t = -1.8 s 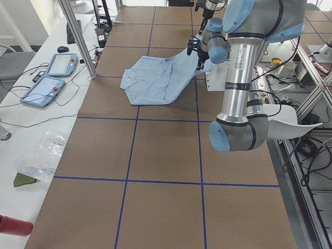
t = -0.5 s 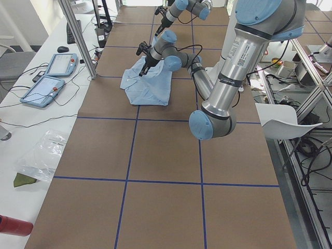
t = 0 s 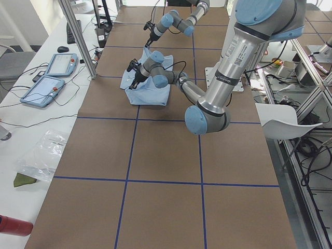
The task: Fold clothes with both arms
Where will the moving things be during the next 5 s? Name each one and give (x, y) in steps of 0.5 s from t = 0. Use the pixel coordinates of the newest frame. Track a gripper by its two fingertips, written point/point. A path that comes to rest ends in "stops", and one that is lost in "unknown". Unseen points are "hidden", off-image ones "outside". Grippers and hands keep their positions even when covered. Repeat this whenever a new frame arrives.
light blue shirt: (148, 80) (148, 80) (148, 80) (148, 80) (148, 80) (148, 80) (148, 80) (147, 81) (147, 82) (143, 86) (137, 92)
robot's left gripper: (129, 91)/(129, 91) (127, 97)/(127, 97) (127, 94)/(127, 93) (135, 93)/(140, 85) (148, 102)/(153, 92) (158, 106)/(161, 96) (162, 106)/(164, 100) (164, 103)/(165, 100) (162, 102)/(162, 102) (131, 112)/(131, 112) (100, 104)/(100, 104)
robot's right gripper: (145, 48)/(145, 48) (143, 52)/(143, 52) (141, 53)/(142, 51) (141, 55)/(144, 49) stops

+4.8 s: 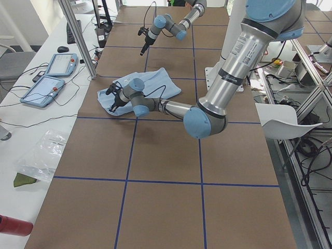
light blue shirt: (139, 91) (133, 93) (129, 94) stops
robot's left gripper: (109, 110)/(109, 110) (94, 100)/(95, 100) (97, 100)/(104, 93) (101, 101)/(109, 93) (102, 102)/(111, 93) (103, 103)/(112, 94) (104, 105)/(113, 96) (105, 105)/(113, 96) (106, 104)/(114, 95) (115, 103)/(122, 93) (127, 102)/(133, 91)
robot's right gripper: (141, 56)/(145, 50) (143, 57)/(146, 51) (144, 60)/(148, 54) (145, 73)/(148, 65) (149, 79)/(148, 68) (157, 80)/(154, 69) (156, 78)/(151, 67) (147, 67)/(144, 57) (142, 60)/(140, 50) (144, 61)/(149, 56) (158, 72)/(166, 69)

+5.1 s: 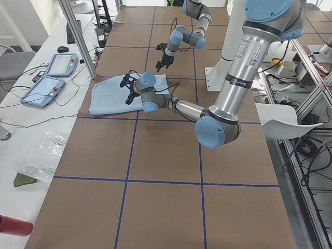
robot's left gripper: (128, 102)/(134, 91) (128, 102)/(134, 91) (128, 102)/(134, 91) (128, 102)/(134, 92) (128, 103)/(134, 92) (128, 103)/(134, 92) (128, 102)/(134, 92) (128, 102)/(134, 92) (128, 102)/(134, 92) (129, 103)/(135, 92) (143, 107)/(148, 96)
robot's right gripper: (160, 74)/(168, 71) (160, 79)/(169, 76) (159, 80)/(167, 78) (158, 82)/(165, 80) (158, 83)/(164, 81) (159, 83)/(162, 82) (159, 83)/(161, 82) (158, 83)/(160, 82) stops

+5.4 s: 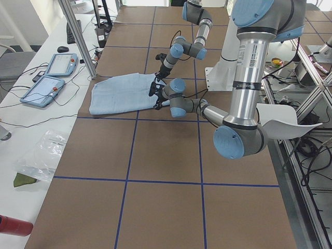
light blue shirt: (130, 94) (130, 94) (130, 94) (130, 94) (130, 94) (130, 94) (130, 94) (131, 93) (133, 91) (138, 88) (147, 84)
robot's left gripper: (157, 106)/(159, 94) (163, 104)/(163, 95) (165, 103)/(166, 95) (170, 101)/(170, 93) (171, 103)/(171, 95) (171, 103)/(171, 97) (170, 104)/(170, 98) (170, 104)/(170, 99) (170, 97)/(170, 97) (170, 81)/(170, 81) (183, 70)/(183, 70)
robot's right gripper: (158, 82)/(158, 82) (158, 81)/(158, 81) (158, 81)/(158, 81) (158, 81)/(158, 81) (158, 81)/(158, 81) (158, 81)/(158, 81) (158, 81)/(158, 81) (158, 81)/(158, 81) (159, 80)/(159, 80) (167, 70)/(167, 70) (181, 61)/(181, 61)

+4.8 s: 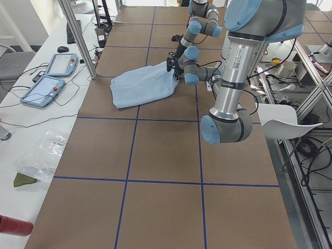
light blue shirt: (145, 85) (151, 82) (158, 80) (156, 82) (152, 83) (149, 84) (148, 85) (147, 85) (146, 84) stops
robot's left gripper: (177, 74)/(177, 74) (191, 64)/(191, 63) (191, 62)/(191, 62) (173, 64)/(173, 64) (153, 72)/(153, 72) (141, 82)/(141, 82) (137, 88)/(137, 88) (131, 89)/(131, 89) (130, 93)/(130, 92) (129, 96)/(132, 90) (130, 95)/(135, 86)
robot's right gripper: (176, 63)/(177, 63) (184, 58)/(184, 58) (182, 57)/(182, 57) (170, 58)/(170, 58) (154, 67)/(154, 67) (145, 70)/(145, 70) (139, 74)/(139, 74) (135, 73)/(135, 73) (132, 76)/(132, 76) (126, 74)/(131, 71) (127, 70)/(134, 65)

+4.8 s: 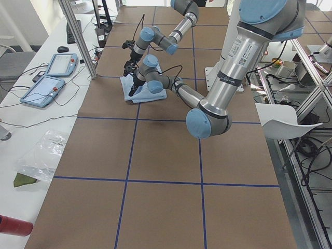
robot's left gripper: (130, 96)/(135, 87) (132, 93)/(137, 84) (127, 91)/(136, 83) (121, 107)/(134, 100) (123, 134)/(134, 122) (132, 147)/(139, 132) (142, 159)/(147, 143) (155, 172)/(160, 154) stops
robot's right gripper: (125, 72)/(132, 68) (131, 64)/(136, 58) (137, 44)/(140, 36) (145, 17)/(144, 10) (160, 4)/outside (171, 6)/(170, 1) stops

